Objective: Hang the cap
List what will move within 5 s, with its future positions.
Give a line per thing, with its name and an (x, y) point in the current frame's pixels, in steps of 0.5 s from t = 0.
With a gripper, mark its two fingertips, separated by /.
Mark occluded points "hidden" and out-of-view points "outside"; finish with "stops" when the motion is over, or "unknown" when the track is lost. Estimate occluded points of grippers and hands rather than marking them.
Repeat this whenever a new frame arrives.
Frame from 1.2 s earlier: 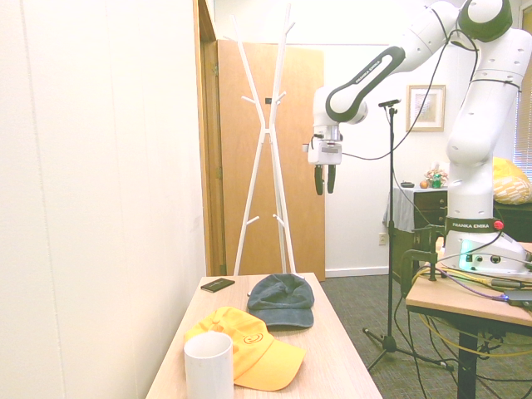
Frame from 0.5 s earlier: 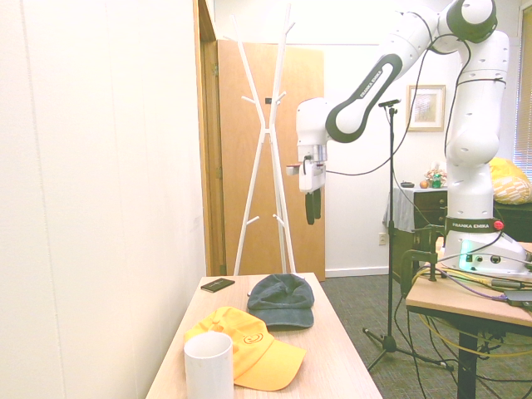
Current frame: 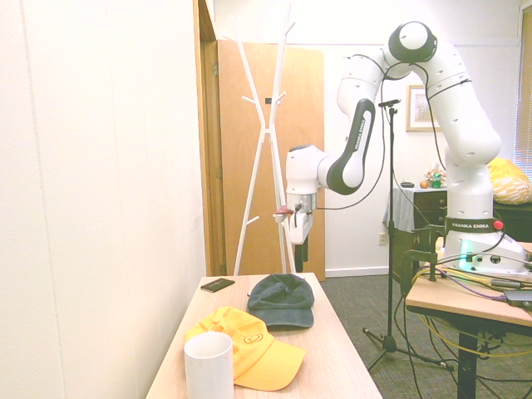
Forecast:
dark gray baseball cap: (281, 301) (281, 301) (281, 301) (280, 303) (278, 301) (281, 253) (274, 175) (275, 127) (288, 100) (292, 118) (287, 127)
robot gripper: (299, 271)/(304, 260) (293, 283)/(298, 271) (289, 292)/(293, 280) (289, 291)/(292, 286) (285, 285)/(286, 282) (276, 229)/(277, 227) (270, 149)/(271, 148) (273, 102)/(274, 101) (280, 74)/(281, 73) (290, 90)/(290, 88) (296, 91)/(296, 88)

